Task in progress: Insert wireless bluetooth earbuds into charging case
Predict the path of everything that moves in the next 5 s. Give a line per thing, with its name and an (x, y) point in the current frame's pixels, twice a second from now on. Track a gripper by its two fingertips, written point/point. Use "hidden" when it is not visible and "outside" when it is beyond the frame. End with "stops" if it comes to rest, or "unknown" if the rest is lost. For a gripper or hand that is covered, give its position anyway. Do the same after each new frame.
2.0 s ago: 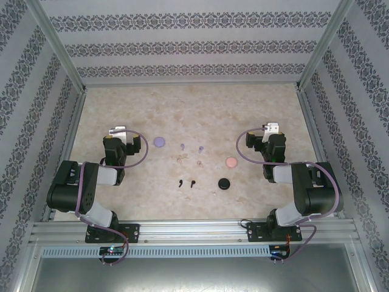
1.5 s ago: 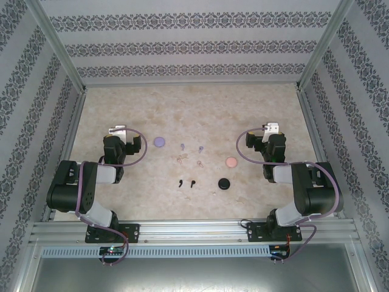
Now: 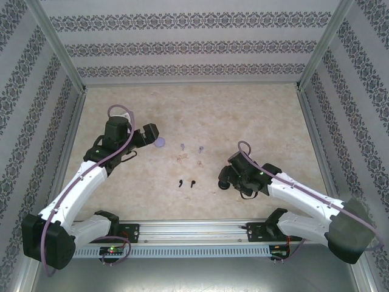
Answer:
black round charging case: (224, 184) (221, 183) (218, 182) (218, 182) (215, 183) (210, 185) (210, 185) (210, 185) (210, 185) (210, 185) (213, 186)
robot's left gripper: (137, 136)/(156, 129) (145, 140)/(164, 135) (146, 141)/(165, 136) (146, 141)/(166, 136) (147, 141)/(166, 137) stops
robot's right gripper: (223, 177)/(239, 186) (215, 177)/(231, 186) (207, 169)/(223, 178) (207, 168)/(225, 174) (201, 175)/(219, 179) (194, 186)/(213, 188) (199, 180)/(217, 174) (203, 188)/(218, 177) (203, 188)/(215, 178) (203, 188)/(214, 180) (206, 188)/(214, 182)

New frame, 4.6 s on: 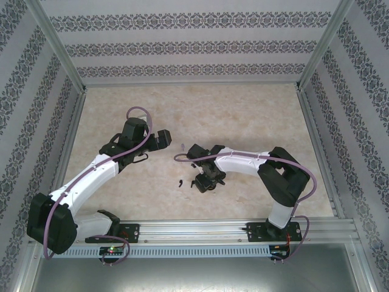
black round charging case: (210, 185) (214, 187) (208, 161) (202, 139) (194, 128) (189, 128) stops
robot's left gripper: (149, 141)/(169, 136) (150, 141)/(169, 137) (149, 139)/(169, 136) (162, 141)/(177, 141) (177, 134)/(187, 136) (183, 130)/(189, 132) (185, 130)/(190, 131) (187, 131)/(190, 131) (187, 130)/(190, 130) stops
robot's right gripper: (203, 188)/(214, 180) (207, 188)/(215, 183) (203, 158)/(212, 158) (199, 134)/(206, 140) (192, 122)/(196, 131) (187, 123)/(190, 131) (187, 122)/(190, 131) (186, 122)/(189, 130) (186, 120)/(189, 129) (186, 119)/(189, 128) (193, 113)/(199, 127)

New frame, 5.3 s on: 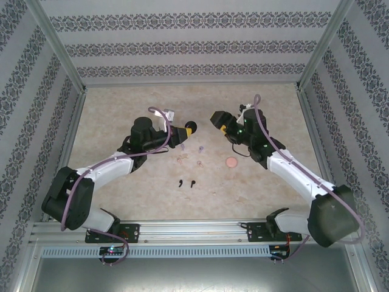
black round charging case: (191, 127) (195, 131) (196, 133) (197, 134) (199, 136) (200, 137) (201, 137) (200, 136) (202, 134) stops
robot's left gripper: (190, 130)/(191, 131) (194, 134)/(195, 135) (195, 136)/(196, 137) (195, 137)/(196, 138) (197, 138)/(197, 139) (198, 141)/(199, 142) (199, 140)/(200, 141) (199, 139)/(200, 140) (198, 136)/(202, 140) (189, 128)/(197, 137) (193, 132)/(199, 140)
robot's right gripper: (210, 117)/(220, 126) (205, 137)/(216, 135) (198, 136)/(208, 133) (207, 134)/(216, 134) (207, 138)/(213, 137) (206, 138)/(211, 136) (203, 139)/(208, 137) (203, 137)/(204, 136) (205, 136)/(205, 136) (209, 131)/(209, 131) (206, 132)/(206, 132)

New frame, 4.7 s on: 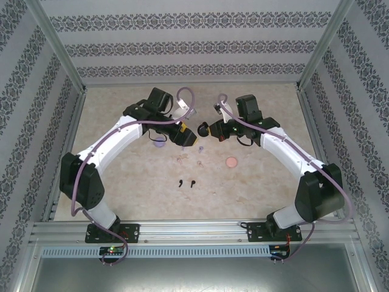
black round charging case: (204, 130) (202, 134) (201, 133) (200, 133) (184, 125) (165, 116) (153, 113) (142, 110) (137, 109) stops
robot's left gripper: (190, 132)/(197, 141) (195, 133)/(200, 139) (198, 136)/(201, 139) (199, 138)/(200, 140) (181, 130)/(183, 131) (162, 119)/(165, 121) (147, 112)/(151, 113) (142, 112)/(146, 112) stops
robot's right gripper: (208, 129)/(208, 129) (204, 133)/(204, 133) (203, 133)/(203, 133) (203, 133)/(203, 133) (207, 138)/(217, 134) (189, 166)/(201, 165) (178, 174)/(189, 175) (178, 178)/(187, 180) (176, 179)/(183, 180) (178, 180)/(183, 181) (179, 179)/(181, 179)

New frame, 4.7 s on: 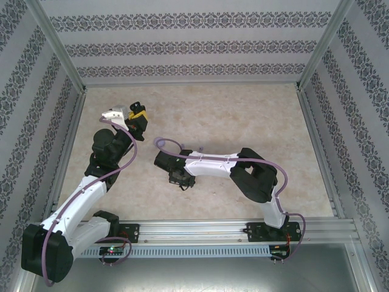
black round charging case: (137, 109) (139, 109) (140, 110) (156, 117) (180, 120) (193, 111) (198, 105) (200, 104) stops
robot's left gripper: (141, 111)/(144, 111) (141, 111)/(145, 112) (144, 113)/(147, 114) (159, 120)/(162, 122) (182, 123)/(185, 126) (196, 113)/(198, 117) (200, 106)/(202, 111) (202, 108)/(204, 112) stops
robot's right gripper: (180, 180)/(183, 181) (178, 174)/(180, 174) (187, 157)/(188, 157) (199, 117)/(201, 116) (197, 100)/(198, 99) (200, 102)/(201, 101) (202, 100)/(204, 99) (203, 99)/(204, 98) (202, 101)/(203, 100) stops

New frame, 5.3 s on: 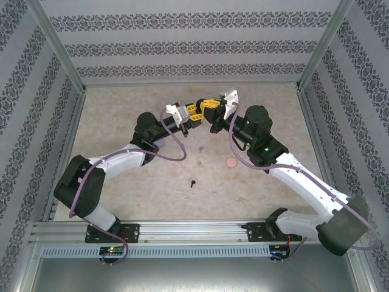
black earbud: hidden hidden (200, 104) (200, 102) (200, 101) (200, 101) (201, 102) (201, 102) (201, 104) (200, 108) (195, 112)
robot's left gripper: (204, 108)/(206, 112) (204, 107)/(206, 111) (204, 106)/(206, 110) (204, 104)/(206, 107) (203, 102)/(206, 106) (203, 102)/(206, 106) (204, 104)/(207, 108) (205, 104)/(207, 108) (205, 105)/(207, 109) (204, 110)/(206, 113) (195, 112)/(198, 116)
robot's right gripper: (202, 103)/(203, 103) (201, 105)/(201, 105) (200, 107)/(203, 105) (194, 114)/(206, 105) (199, 120)/(215, 110) (221, 107)/(224, 106) (215, 103)/(215, 103) (208, 105)/(208, 105) (200, 108)/(200, 108) (215, 105)/(215, 105) (214, 138)/(225, 139)

